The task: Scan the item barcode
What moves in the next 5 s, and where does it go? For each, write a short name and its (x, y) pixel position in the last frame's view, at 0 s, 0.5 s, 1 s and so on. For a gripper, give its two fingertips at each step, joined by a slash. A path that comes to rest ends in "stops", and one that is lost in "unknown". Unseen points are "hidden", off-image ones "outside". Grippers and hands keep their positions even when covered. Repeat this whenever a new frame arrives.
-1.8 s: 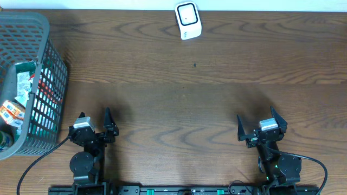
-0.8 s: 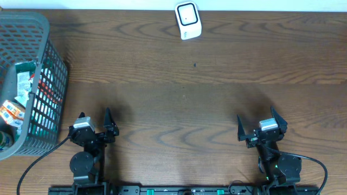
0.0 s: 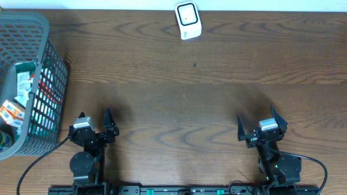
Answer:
robot's left gripper: (84, 114)/(107, 109) (84, 114)/(107, 109) (84, 114)/(107, 109) (84, 114)/(107, 109) (84, 114)/(107, 109) (84, 114)/(107, 109) (90, 112)/(113, 110) (89, 108)/(114, 108) (82, 78)/(109, 77) (43, 39)/(78, 30) outside/(12, 59)

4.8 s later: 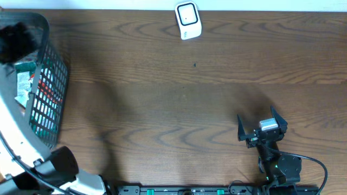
orange twin pack: (12, 113) (12, 113) (12, 113) (12, 113) (12, 113) (12, 113) (3, 102) (51, 36) (189, 68) (212, 92) (220, 98)
robot's left gripper: outside/(30, 43) outside/(7, 75) outside/(11, 91) outside/(13, 98) (3, 120)/(20, 103) (11, 117)/(18, 110) outside (49, 29)/(61, 24) (184, 68)/(193, 69) (209, 93)/(217, 93) (217, 99)/(225, 100)

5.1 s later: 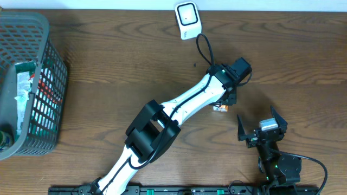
robot's left gripper: (217, 100)/(225, 100) (222, 102)/(230, 103) (216, 102)/(236, 104) (219, 92)/(241, 95) (159, 52)/(185, 51) outside/(15, 48) outside/(4, 76) (6, 108)/(23, 87) (19, 113)/(34, 95) (26, 113)/(39, 96) (32, 103)/(33, 102)

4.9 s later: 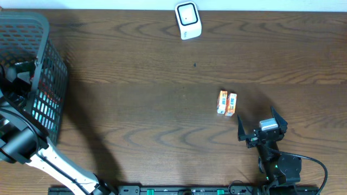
small mint packet: (28, 103) (45, 81) (62, 60) (106, 68) (157, 84) (190, 95) (198, 96) stops
robot's left gripper: (32, 105)/(35, 101) (13, 91)/(14, 89) (28, 56)/(30, 54) (158, 74)/(160, 74) (179, 82)/(180, 82) (187, 91)/(191, 91) (192, 95)/(198, 95) (184, 91)/(196, 91) (192, 95)/(203, 96) (172, 82)/(191, 84) (14, 58)/(41, 38)

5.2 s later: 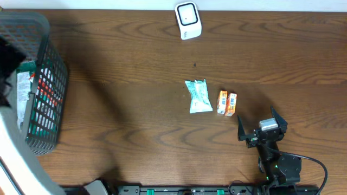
large green 3M package: (34, 99) (34, 99) (34, 99) (34, 99) (34, 99) (34, 99) (33, 100) (27, 102) (17, 103) (8, 94) (15, 85)
robot's left gripper: outside/(7, 51) outside/(23, 74) (21, 95)/(42, 83) (30, 90)/(50, 80) (35, 90)/(57, 82) (33, 93)/(56, 87) (33, 93)/(51, 88) (24, 100)/(42, 92) (29, 100)/(30, 99) (8, 85)/(9, 84) outside

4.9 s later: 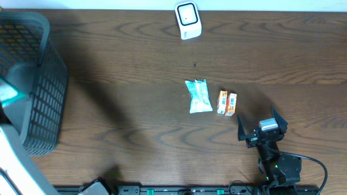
large green 3M package: (1, 88) (73, 75) (139, 79) (171, 98) (169, 102) stops
robot's left gripper: outside (32, 54)/(35, 53) (155, 73)/(157, 73) (177, 93)/(178, 93) (173, 95)/(188, 93) (131, 52)/(151, 47) outside outside outside outside outside/(5, 125)

